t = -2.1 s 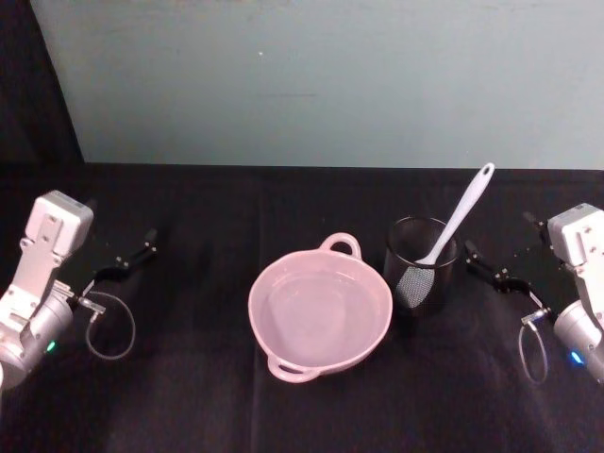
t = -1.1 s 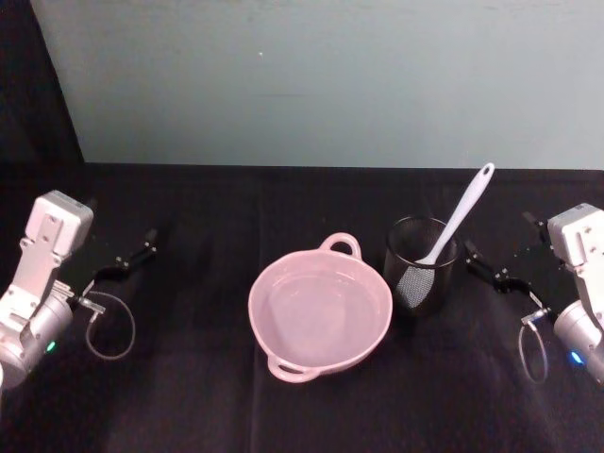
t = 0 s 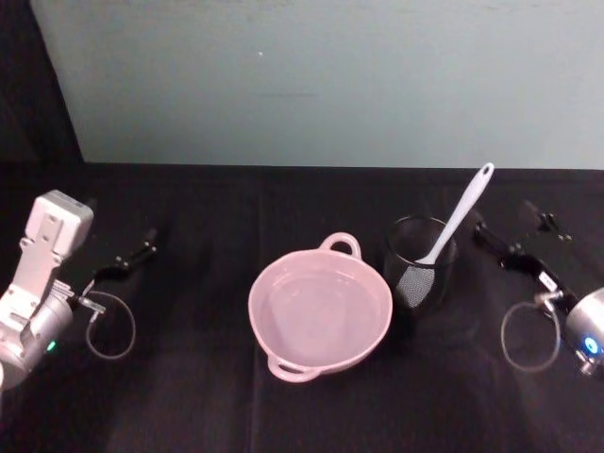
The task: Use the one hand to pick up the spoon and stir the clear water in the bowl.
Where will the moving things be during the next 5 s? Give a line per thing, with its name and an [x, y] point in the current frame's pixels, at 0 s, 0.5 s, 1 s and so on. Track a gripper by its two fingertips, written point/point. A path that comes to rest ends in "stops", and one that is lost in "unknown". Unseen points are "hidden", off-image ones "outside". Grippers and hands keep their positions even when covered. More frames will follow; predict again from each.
white silicone spatula: [443, 241] [443, 241] [443, 241] [443, 241] [443, 241] [442, 232] [441, 222] [441, 209] [442, 187] [442, 165] [442, 157]
robot's right gripper: [471, 221]/[522, 211] [461, 193]/[501, 197] [459, 198]/[493, 208] [453, 195]/[484, 205] [453, 191]/[483, 197] [458, 188]/[476, 192] [467, 186]/[472, 187] [457, 148]/[463, 145] [451, 101]/[458, 97] stops

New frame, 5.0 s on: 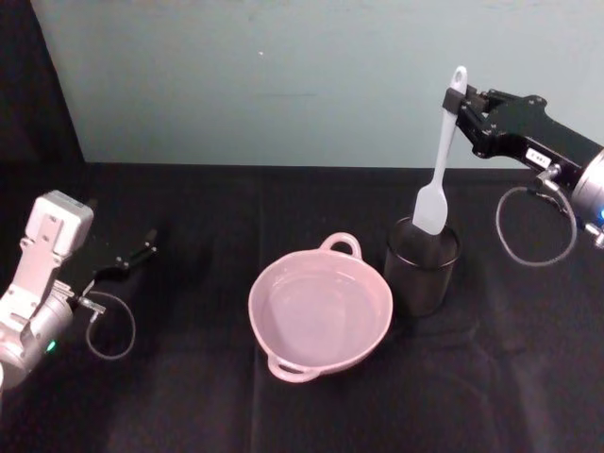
white silicone spatula: [442, 157] [377, 172] [321, 253] [304, 258] [321, 246] [342, 243] [304, 257] [306, 238] [352, 229] [316, 256] [307, 251]
robot's right gripper: [449, 102]/[456, 98] [379, 120]/[385, 115] [318, 207]/[323, 201] [296, 220]/[301, 214] [331, 184]/[336, 180] [347, 199]/[353, 194] [299, 213]/[304, 208] [309, 185]/[315, 180] [356, 184]/[362, 180] [312, 219]/[318, 214] [294, 205]/[299, 200]

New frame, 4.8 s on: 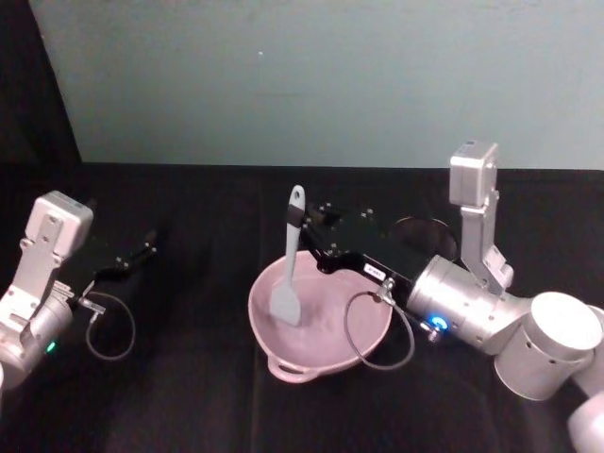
white silicone spatula: [290, 262] [333, 233] [342, 246] [300, 265] [307, 249] [340, 236] [334, 251] [297, 269] [311, 265] [325, 261] [309, 264]
robot's right gripper: [291, 216]/[297, 211] [332, 182]/[338, 178] [354, 199]/[360, 194] [297, 224]/[303, 219] [292, 205]/[298, 200] [349, 187]/[355, 183] [337, 208]/[342, 204] [284, 222]/[290, 217] [300, 196]/[306, 191] [344, 199]/[350, 195] [286, 235]/[292, 229]

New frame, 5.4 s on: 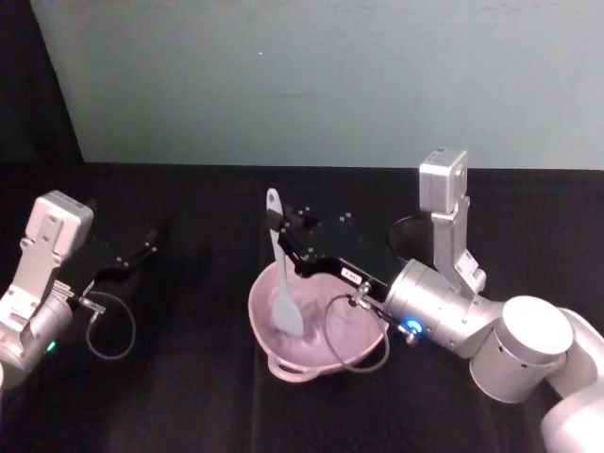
white silicone spatula: [281, 269] [339, 240] [337, 255] [307, 257] [312, 249] [340, 247] [313, 269] [286, 272] [312, 232] [359, 183] [411, 163]
robot's right gripper: [270, 219]/[276, 214] [337, 190]/[343, 186] [331, 205]/[337, 201] [276, 223]/[282, 218] [306, 194]/[312, 190] [344, 190]/[350, 186] [290, 232]/[296, 227] [261, 220]/[267, 215] [292, 181]/[298, 176] [353, 118]/[359, 114] [419, 93]/[425, 90]

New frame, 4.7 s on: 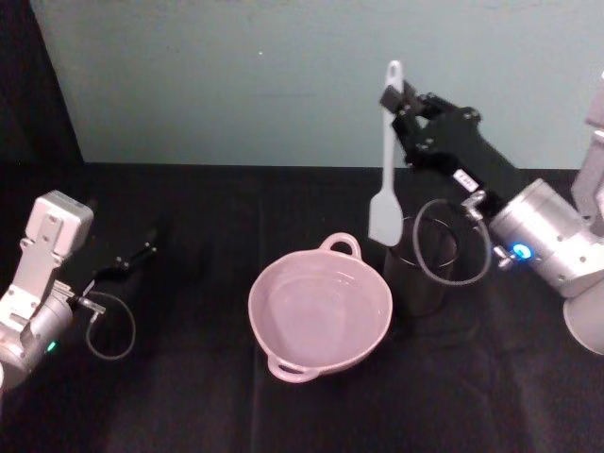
white silicone spatula: [388, 161] [427, 163] [431, 193] [431, 216] [428, 229] [426, 232] stops
robot's right gripper: [388, 99]/[395, 95] [431, 102]/[438, 99] [439, 136]/[444, 134] [448, 160]/[451, 160] [441, 168]/[444, 168] [440, 171]/[443, 172] [429, 178]/[443, 181] [430, 188]/[459, 190] [481, 204]/[531, 191] [490, 198]/[547, 174] [477, 227]/[529, 205]

